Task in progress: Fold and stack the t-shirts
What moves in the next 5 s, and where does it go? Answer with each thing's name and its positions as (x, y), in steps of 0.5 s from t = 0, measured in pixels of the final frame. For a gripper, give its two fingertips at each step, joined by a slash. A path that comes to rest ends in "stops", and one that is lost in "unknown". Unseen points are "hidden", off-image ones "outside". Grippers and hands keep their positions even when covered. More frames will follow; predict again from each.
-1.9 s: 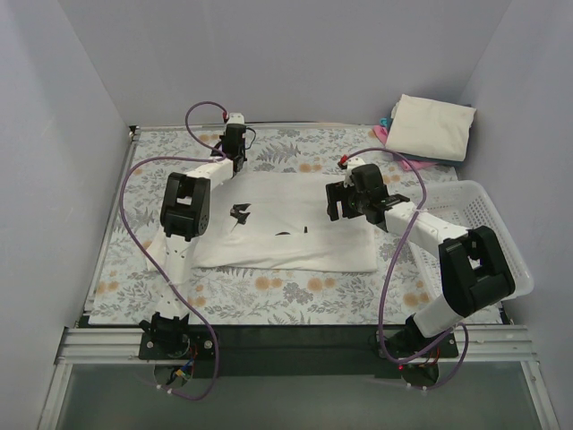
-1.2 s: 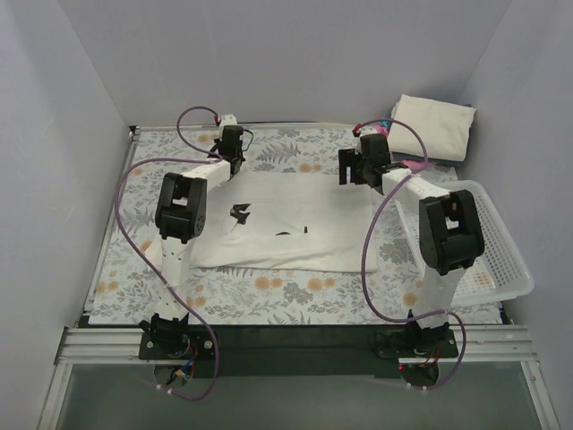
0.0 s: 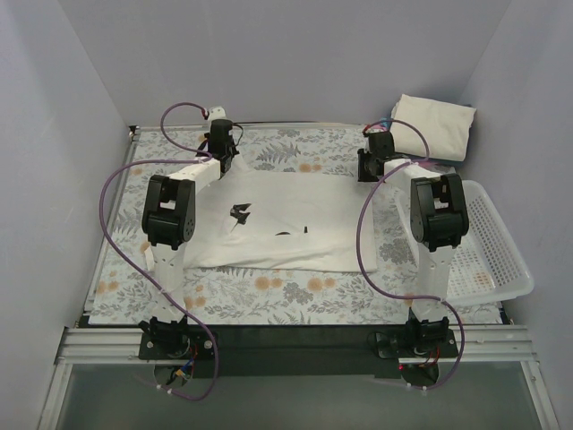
white t-shirt with black print: (271, 222) (271, 222) (269, 224) (268, 230) (267, 236) stops
robot's left gripper: (224, 148)/(227, 147) (221, 154)/(224, 153) (211, 163)/(214, 161) (205, 186)/(208, 185) (208, 208)/(211, 206) (206, 211)/(209, 209) (205, 216)/(208, 214) (206, 218)/(209, 217) (207, 219)/(209, 217) (206, 227)/(209, 225) (207, 232)/(225, 220)
robot's right gripper: (360, 178)/(366, 178) (361, 180)/(363, 180) (361, 193)/(363, 193) (361, 212)/(363, 212) (366, 224)/(369, 224) (369, 226)/(372, 226) (367, 224)/(384, 224) (352, 228)/(368, 226) (346, 217)/(362, 215) (346, 210)/(361, 209) (345, 209)/(360, 207)

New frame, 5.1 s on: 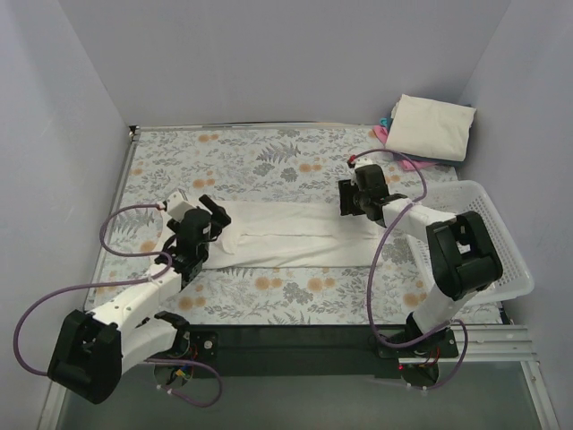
robot's left gripper: (201, 223)/(222, 208) (197, 206)/(219, 194) (183, 215)/(200, 205) (191, 218)/(194, 216) (187, 225)/(190, 223) (182, 232)/(191, 225) (176, 232)/(192, 216) stops
robot's right gripper: (340, 207)/(356, 204) (319, 211)/(333, 206) (319, 218)/(334, 213) (315, 220)/(329, 215) (264, 214)/(275, 206) (242, 222)/(251, 214) (224, 220)/(232, 213) (218, 217)/(225, 210) (217, 222)/(218, 220) (203, 236)/(204, 234) (194, 250)/(195, 248)

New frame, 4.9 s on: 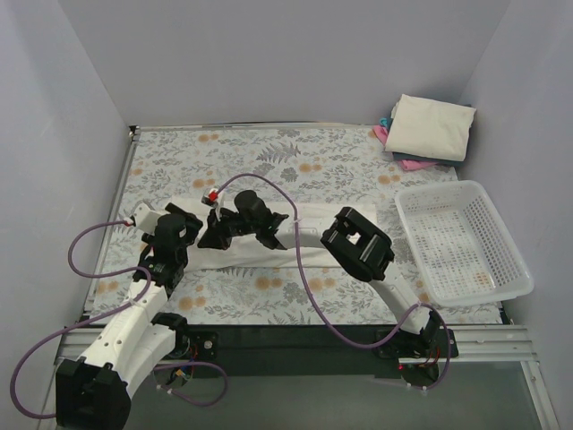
white t-shirt with black print: (268, 235) (268, 235) (268, 235) (269, 232) (266, 228) (262, 231) (260, 237) (257, 244) (260, 238) (264, 232) (269, 224)
robot's left gripper: (177, 232)/(192, 215) (176, 235)/(191, 217) (182, 239)/(197, 222) (192, 240)/(207, 224) (193, 216)/(206, 200) (202, 189)/(215, 174) (223, 172)/(238, 161) (211, 177)/(228, 165) (215, 197)/(231, 186) (240, 177)/(256, 167) (248, 166)/(265, 157)
robot's right gripper: (197, 246)/(198, 245) (200, 272)/(202, 262) (234, 258)/(239, 246) (286, 239)/(297, 232) (292, 240)/(304, 233) (263, 261)/(273, 252) (253, 276)/(263, 265) (269, 256)/(281, 245) (272, 254)/(283, 243) (282, 248)/(293, 240) (290, 236)/(303, 229)

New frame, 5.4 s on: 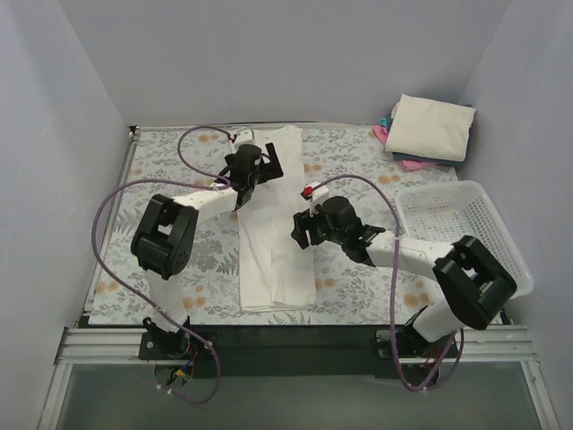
robot's left gripper: (250, 171)/(278, 164) (227, 231)/(255, 219) (231, 282)/(258, 270) (232, 301)/(258, 289) (242, 310)/(264, 300) (245, 316)/(264, 307) (247, 317)/(254, 313) (244, 316)/(256, 311) (239, 313)/(249, 309) (239, 310)/(242, 308) (241, 290)/(244, 289)
robot's right gripper: (291, 234)/(307, 224) (302, 266)/(318, 256) (312, 299)/(329, 292) (306, 298)/(323, 292) (303, 300)/(320, 295) (304, 302)/(316, 298) (307, 301)/(313, 299) (308, 301)/(314, 299) (310, 300)/(316, 297) (310, 299)/(314, 297) (304, 280)/(306, 279)

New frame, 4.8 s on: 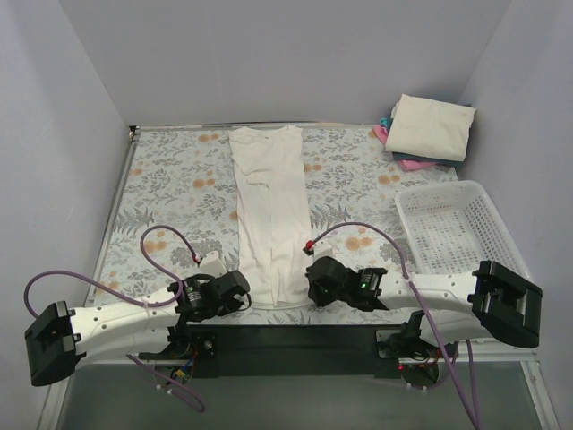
white t-shirt with black print: (273, 218) (272, 203) (271, 192) (271, 186) (270, 183) (270, 183) (270, 183) (270, 183) (270, 183) (270, 183) (276, 193)
robot's left gripper: (237, 301)/(240, 299) (248, 257)/(250, 255) (245, 223)/(248, 221) (243, 203)/(246, 201) (242, 192)/(245, 190) (222, 175)/(246, 159) (219, 222)/(243, 206) (225, 234)/(248, 217) (231, 233)/(252, 218) (239, 234)/(253, 225) (248, 234)/(251, 232)
robot's right gripper: (308, 294)/(311, 293) (300, 255)/(302, 254) (305, 226)/(307, 225) (299, 197)/(302, 196) (300, 187)/(302, 186) (300, 167)/(318, 161) (311, 219)/(329, 213) (304, 224)/(322, 219) (301, 231)/(319, 225) (299, 230)/(311, 226) (302, 231)/(304, 231)

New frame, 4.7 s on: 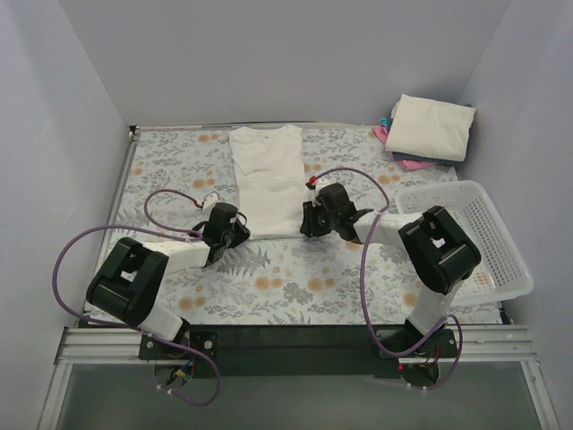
white t-shirt with black print: (270, 183) (280, 200) (289, 217) (294, 219) (293, 202) (292, 193) (292, 191) (293, 186) (294, 182) stops
robot's left gripper: (244, 234)/(249, 231) (252, 242)/(255, 241) (259, 276)/(262, 275) (267, 257)/(270, 256) (262, 212)/(265, 211) (259, 187)/(262, 186) (263, 177)/(266, 175) (269, 163)/(271, 161) (270, 160)/(277, 156) (254, 147)/(275, 136) (255, 180)/(277, 170)
robot's right gripper: (300, 230)/(307, 228) (304, 245)/(306, 244) (313, 284)/(315, 283) (318, 260)/(320, 259) (319, 215)/(321, 214) (316, 193)/(318, 193) (318, 187)/(321, 187) (321, 177)/(323, 177) (321, 173)/(328, 172) (332, 155)/(355, 155) (322, 186)/(346, 188)

